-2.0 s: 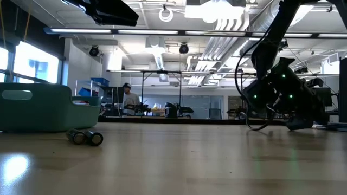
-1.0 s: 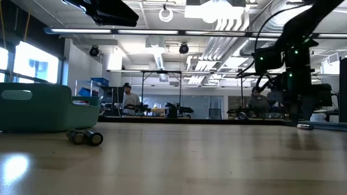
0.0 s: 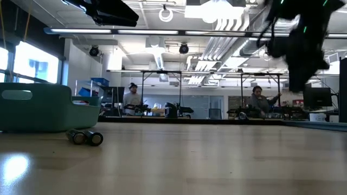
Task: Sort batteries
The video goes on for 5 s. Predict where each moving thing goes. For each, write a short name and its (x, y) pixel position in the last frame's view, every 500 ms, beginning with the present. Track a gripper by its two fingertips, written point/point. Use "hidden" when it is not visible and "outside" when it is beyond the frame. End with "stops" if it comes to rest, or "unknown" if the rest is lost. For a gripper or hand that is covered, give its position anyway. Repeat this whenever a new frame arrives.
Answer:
black cylindrical battery: (76, 136) (76, 136) (76, 136) (76, 136) (76, 136) (69, 137) (60, 137) (52, 138) (44, 139) (36, 139) (41, 139)
robot's left gripper: (137, 23)/(138, 19) (137, 24)/(139, 19) (137, 24)/(139, 18) (137, 22)/(138, 17) (135, 10)/(125, 3) (102, 19)/(98, 11) (76, 17)/(74, 6) (69, 26)/(61, 11) (6, 31)/outside (1, 49)/outside (9, 68)/outside
robot's right gripper: (293, 93)/(294, 94) outside outside outside outside (177, 7)/(178, 22) (100, 110)/(113, 111) (92, 139)/(111, 135) (124, 108)/(127, 108) outside outside

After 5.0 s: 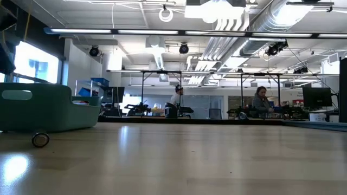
black cylindrical battery: (41, 139) (53, 138) (73, 137) (97, 135) (101, 134) hidden hidden hidden hidden hidden hidden
robot's left gripper: (9, 68)/outside (27, 85)/outside (72, 90)/(41, 97) (100, 124)/(76, 130) (104, 139)/(101, 140) outside outside outside outside outside outside

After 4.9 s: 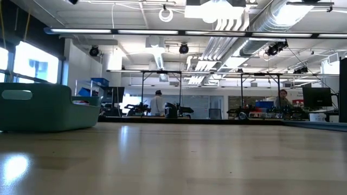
green plastic basket: (42, 108) (42, 108) (42, 108) (80, 101) (115, 100) (131, 106) (147, 112) stops
robot's left gripper: outside (19, 48)/outside (23, 102)/(11, 104) (63, 97)/(63, 97) (115, 91)/(115, 91) (138, 97)/(138, 97) (151, 111)/(151, 111) (151, 109)/(150, 110) (151, 80)/(152, 82) (138, 40)/(137, 37) (124, 39)/(122, 35)
robot's right gripper: outside outside outside outside outside outside outside/(302, 5) outside/(304, 4) outside outside outside

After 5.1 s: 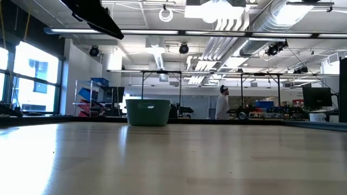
gray-blue plastic basket: hidden (325, 109) (253, 110) (206, 107) (195, 105) (192, 108) (192, 112) stops
robot's left gripper: (123, 38)/(121, 34) (119, 38)/(116, 34) (119, 39)/(116, 35) (120, 38)/(118, 34) (125, 31)/(124, 25) (126, 31)/(124, 25) (126, 31)/(125, 24) (128, 28)/(130, 21) (113, 41)/(114, 35) (90, 29)/(89, 25) (88, 30)/(86, 27)
robot's right gripper: outside outside (264, 94)/(264, 94) (209, 94)/(209, 94) (193, 90)/(193, 90) (190, 97)/(190, 97) (187, 88)/(186, 85) (222, 52)/(221, 55) (247, 38)/(245, 42) (254, 38)/(253, 40) (258, 45)/(257, 47)

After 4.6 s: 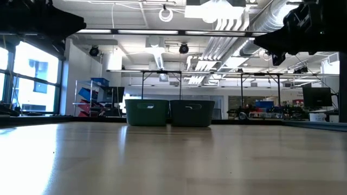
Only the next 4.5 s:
robot's left gripper: (87, 26)/(86, 22) (89, 33)/(87, 30) (88, 45)/(87, 43) (88, 41)/(86, 39) (84, 37)/(81, 34) (83, 38)/(80, 35) (85, 39)/(82, 37) (88, 43)/(86, 41) (85, 41)/(83, 38) (85, 41)/(83, 39)
robot's right gripper: (255, 39)/(254, 40) (259, 44)/(258, 46) (260, 73)/(260, 74) (265, 78)/(264, 79) (282, 33)/(280, 35) (283, 37)/(280, 38) (267, 65)/(266, 65) stops

